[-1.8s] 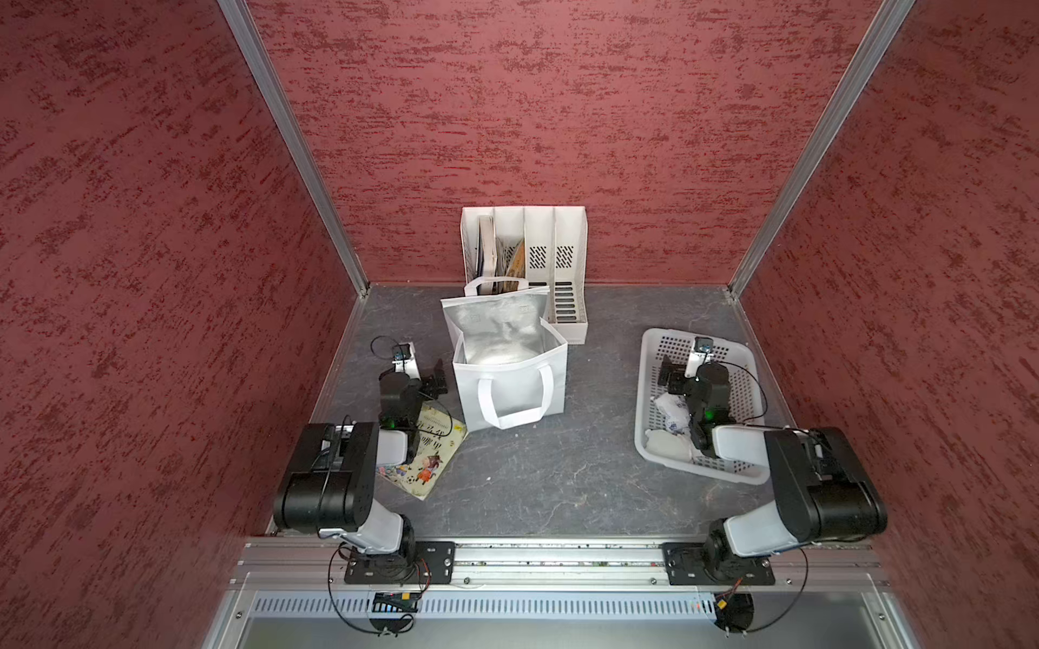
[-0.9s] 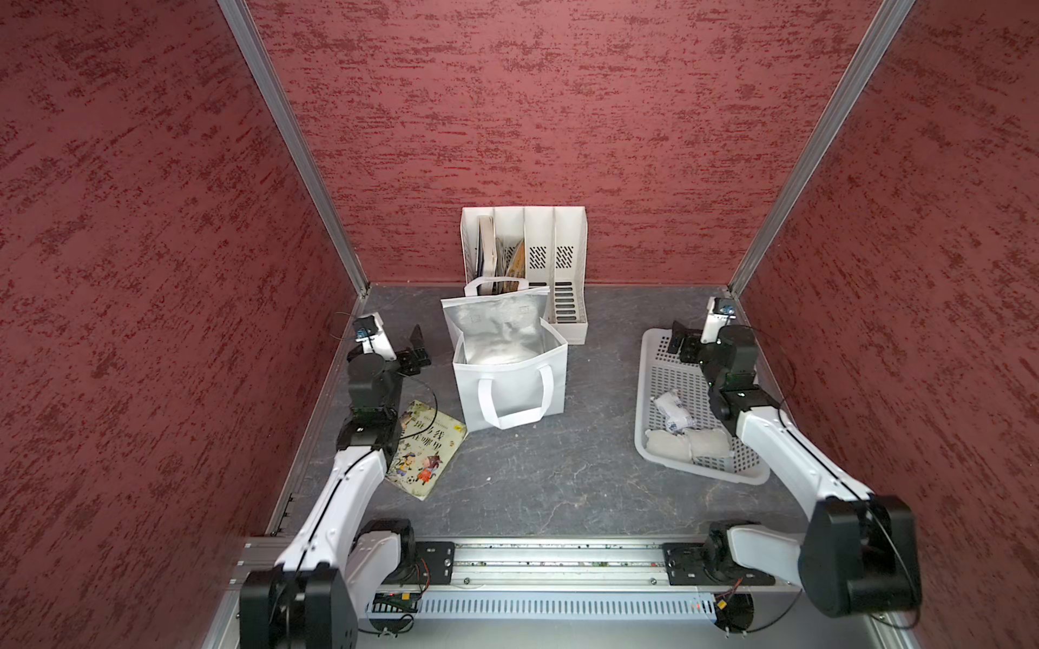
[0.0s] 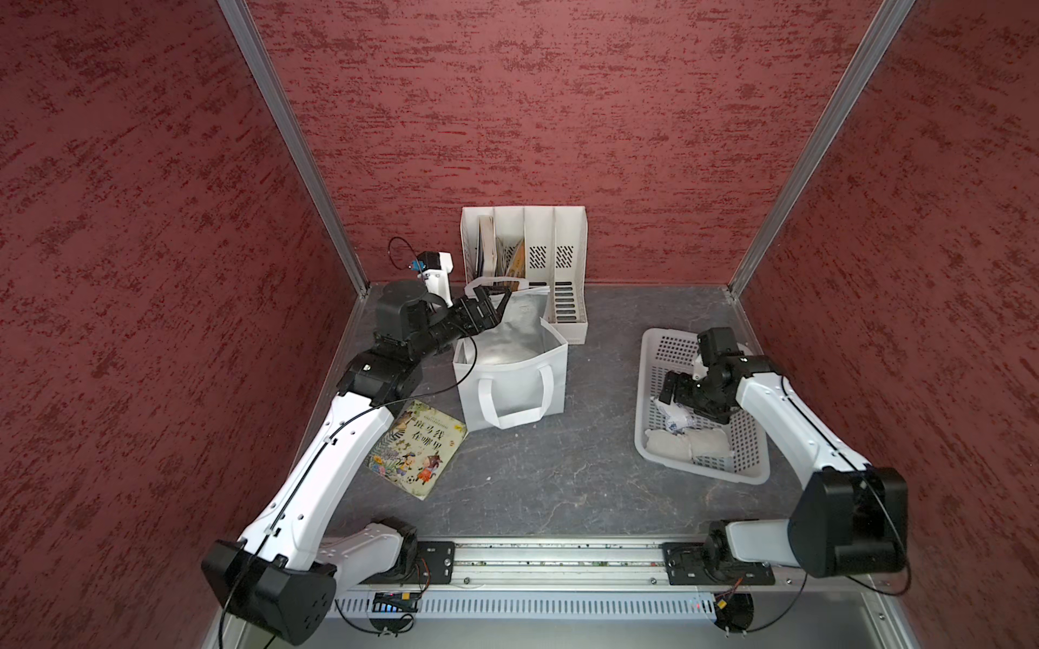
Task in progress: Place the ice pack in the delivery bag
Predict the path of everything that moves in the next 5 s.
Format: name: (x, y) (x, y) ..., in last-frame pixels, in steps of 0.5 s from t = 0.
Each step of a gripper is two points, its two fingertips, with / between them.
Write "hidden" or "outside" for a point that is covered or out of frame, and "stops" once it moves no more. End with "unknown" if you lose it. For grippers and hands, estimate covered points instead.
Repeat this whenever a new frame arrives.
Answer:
white ice pack with blue print: (672, 410) (673, 413) (674, 415) (617, 318) hidden hidden hidden hidden hidden hidden hidden
white ice pack: (708, 443) (708, 443) (708, 443) (708, 443) hidden (708, 443) (708, 443) (708, 443) (707, 438) (705, 429) (673, 359)
white insulated delivery bag: (507, 359) (507, 359) (507, 359) (507, 359) (507, 359) (493, 363) stops
white adhesive liner strip: (495, 295) (495, 295) (495, 295) (495, 295) (495, 295) (477, 302) stops
robot's left gripper: (476, 301)/(508, 290) (477, 304)/(510, 295) (469, 308)/(503, 300) (448, 315)/(483, 306) (418, 323)/(454, 308) (430, 327)/(465, 312) (582, 328)/(621, 347) (624, 372)/(658, 402) (602, 368)/(636, 397) (599, 364)/(634, 393) (543, 331)/(586, 351)
robot's right gripper: (662, 398)/(701, 412) (658, 402)/(694, 407) (658, 408)/(679, 411) (645, 312)/(659, 317) (494, 316)/(511, 312) (508, 333)/(534, 319) (650, 375)/(690, 382) (673, 431)/(711, 458) (698, 417)/(721, 454) (694, 423)/(705, 444) (692, 369)/(702, 391)

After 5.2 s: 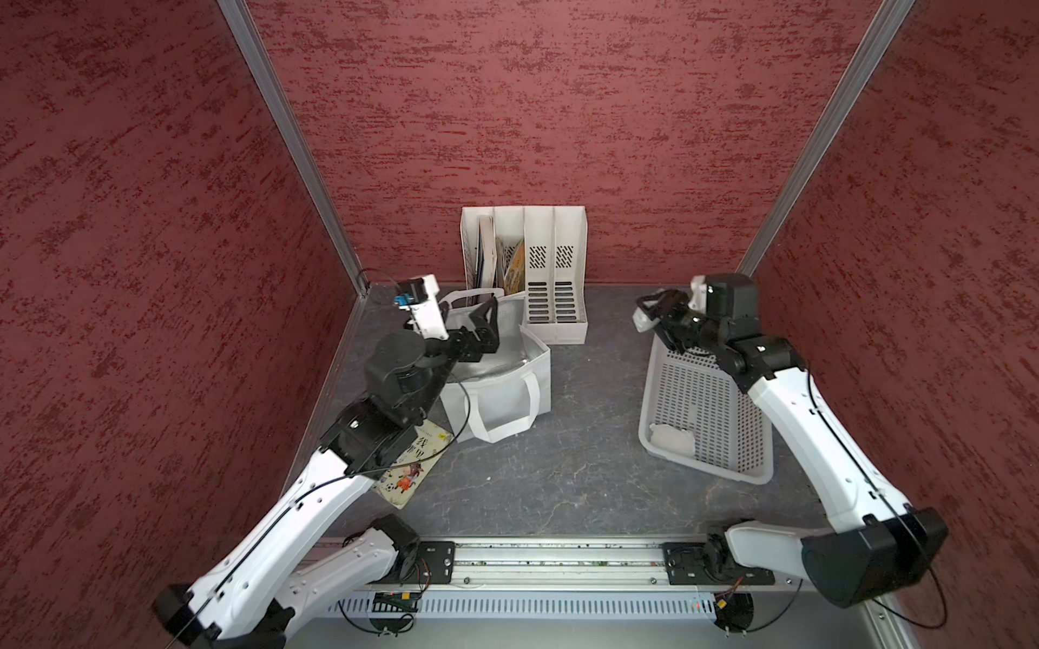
white ice pack: (653, 316) (481, 321) hidden hidden hidden hidden hidden hidden hidden hidden hidden
white ice pack: (672, 440) (672, 440) (672, 440) (672, 440) (672, 440) (617, 417) (612, 415) (612, 415) (610, 415) (609, 413) (618, 406)
white plastic basket: (706, 404) (706, 404) (706, 404) (706, 404) (705, 404) (643, 378) stops
robot's left gripper: (450, 304)/(496, 301) (371, 312)/(419, 299) (396, 308)/(444, 300) (502, 325)/(540, 325) (527, 335)/(564, 340) (526, 332)/(564, 338) (584, 332)/(619, 343) (621, 393)/(647, 417) (606, 402)/(629, 427) (609, 405)/(625, 424) (622, 400)/(637, 414)
robot's right gripper: (638, 302)/(649, 320) (470, 326)/(490, 327) (474, 340)/(501, 334) (641, 348)/(675, 359) (630, 382)/(652, 390) (577, 361)/(596, 366) (661, 347)/(691, 361) (720, 355)/(749, 376) stops

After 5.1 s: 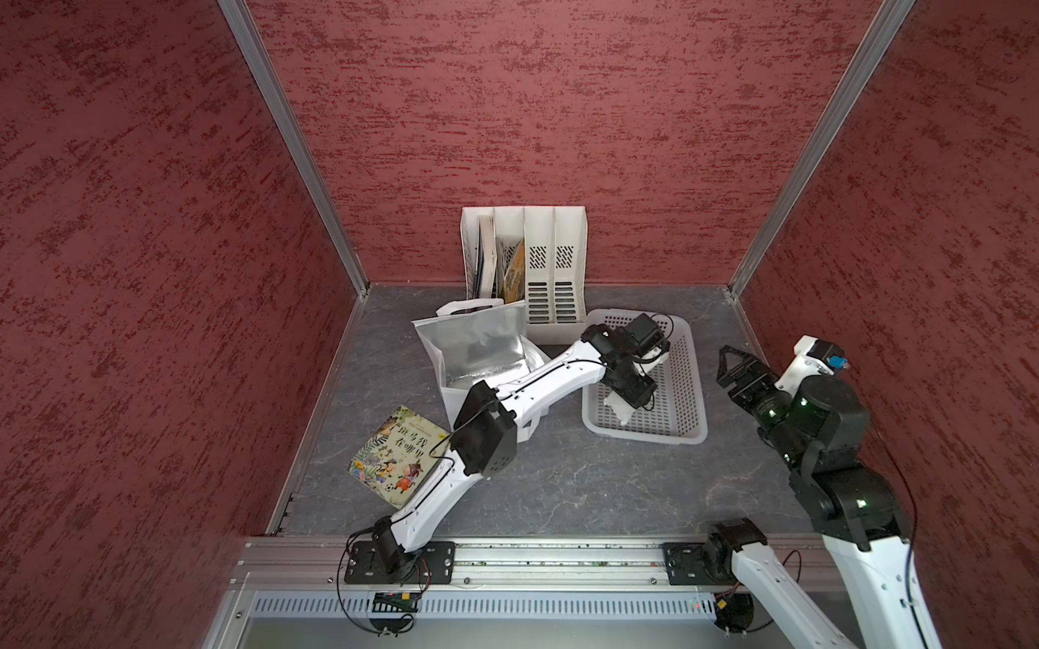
white ice pack: (622, 404) (568, 294) hidden hidden (482, 365) (482, 365) (483, 365) (488, 373) (497, 389) stops
white adhesive liner strip: (469, 313) hidden (469, 313) (471, 316) (477, 308) (477, 308) (478, 308) (484, 306) (494, 320) stops
robot's left gripper: (630, 387)/(646, 401) (538, 290)/(561, 297) (476, 351)/(499, 357) (474, 346)/(509, 352) (438, 302)/(478, 309) (450, 302)/(479, 317) (457, 305)/(475, 319) (476, 316)/(476, 317) (485, 329)/(485, 329) stops
robot's right gripper: (721, 348)/(749, 370) (687, 339)/(711, 356) (618, 342)/(640, 353) (585, 348)/(608, 352) (566, 349)/(588, 332) (549, 344)/(569, 322) (541, 335)/(559, 314) (536, 325)/(551, 305) (542, 327)/(549, 315) stops

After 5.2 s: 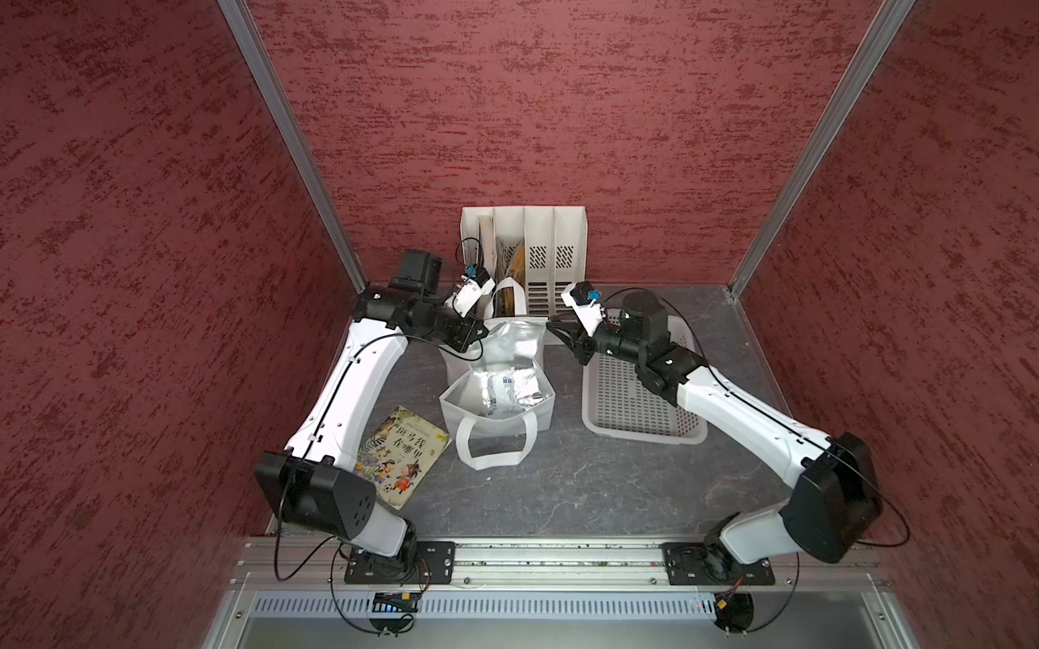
white insulated delivery bag: (497, 383) (497, 383) (497, 383) (497, 381) (497, 383) (498, 389) (498, 389) (500, 392) (508, 398) stops
white adhesive liner strip: (494, 320) (494, 320) (494, 320) (494, 318) (494, 320) (503, 328) (489, 329) (490, 330) stops
robot's left gripper: (486, 333)/(486, 333) (486, 334)/(486, 334) (486, 334)/(487, 334) (488, 335)/(488, 335) (489, 336)/(489, 336) (497, 343)/(497, 343) (481, 337)/(481, 337) (479, 339)/(479, 339) (490, 354)/(490, 354) (464, 352)/(492, 357) (498, 291)/(522, 317)
robot's right gripper: (547, 325)/(551, 320) (547, 324)/(549, 322) (547, 324)/(549, 322) (546, 324)/(547, 324) (546, 325)/(546, 325) (549, 314)/(549, 314) (574, 316)/(602, 300) (551, 383)/(578, 376) (576, 382)/(577, 381) (581, 383)/(606, 367) (551, 343)/(579, 315)

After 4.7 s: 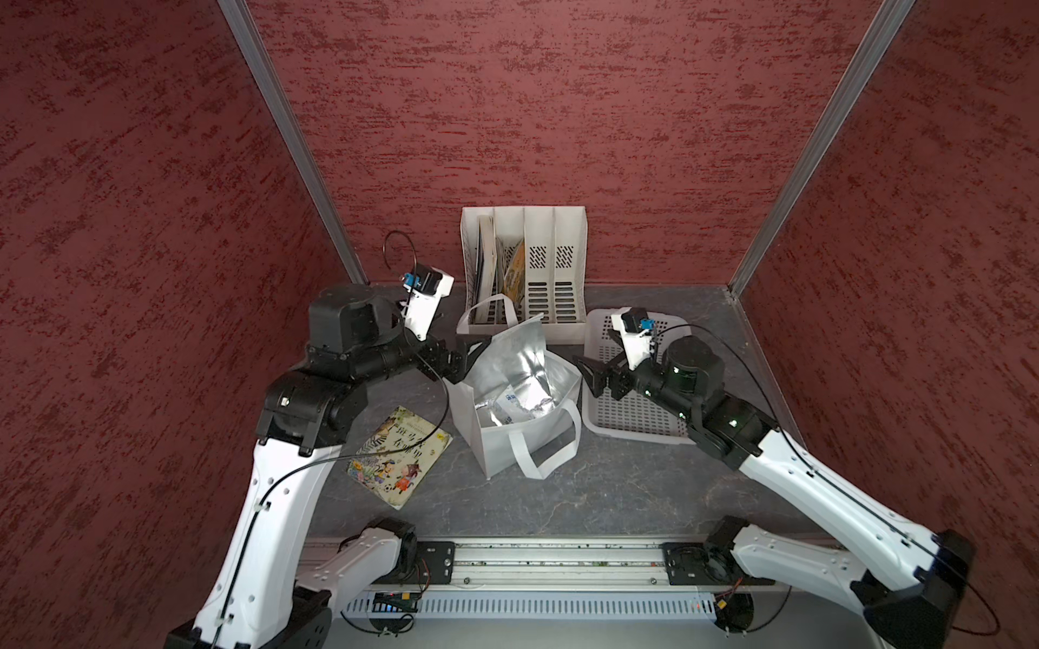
robot's left gripper: (452, 311)/(491, 337) (512, 305)/(529, 323) (517, 309)/(529, 322) (519, 315)/(526, 322) stops
robot's right gripper: (574, 357)/(608, 334) (548, 331)/(569, 306) (544, 327)/(557, 310) (544, 321)/(554, 308) (539, 318)/(546, 309) stops

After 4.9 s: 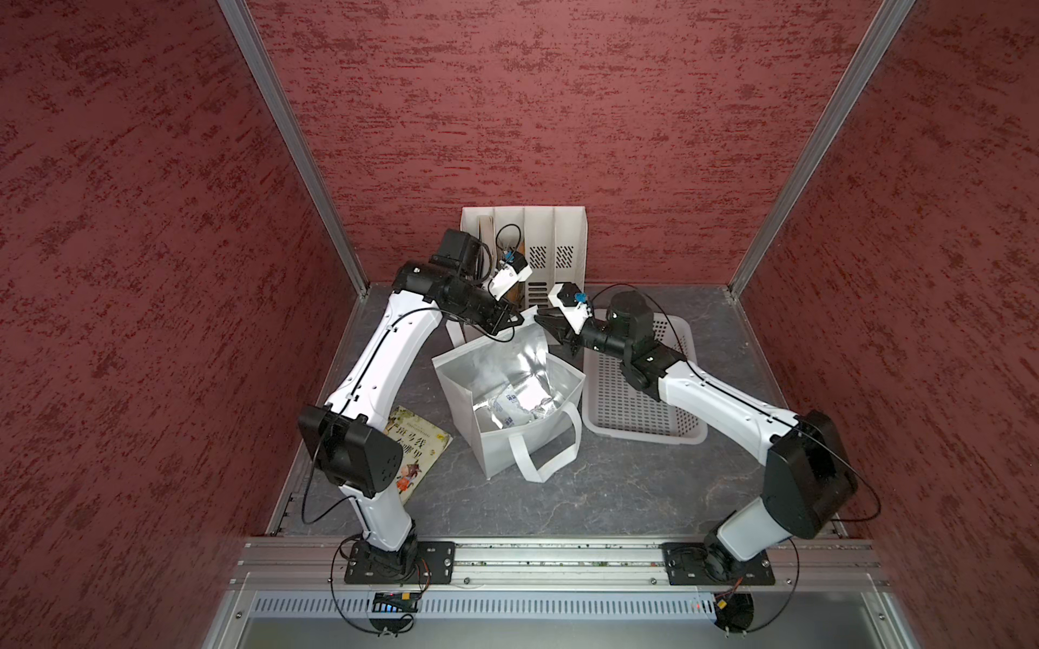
white adhesive liner strip: (485, 334) (485, 334) (484, 335) (479, 341) (479, 342) (477, 269) (632, 317) (721, 366) (724, 417) (729, 420) hidden
robot's left gripper: (521, 321)/(522, 321) (522, 321)/(522, 322) (522, 322)/(522, 322) (511, 302)/(530, 312) (422, 265)/(454, 266) (331, 284)/(378, 271) (422, 282)/(454, 277) (450, 288)/(481, 289) (453, 294)/(484, 297) (472, 295)/(505, 306) (469, 337)/(495, 347)
robot's right gripper: (535, 317)/(539, 312) (535, 313)/(539, 308) (535, 313)/(536, 311) (532, 318)/(533, 318) (500, 340)/(500, 339) (528, 267)/(528, 265) (711, 302)/(713, 303) (765, 390)/(766, 391) (738, 410)/(757, 431) (668, 323)/(694, 329) (587, 409)/(595, 371)

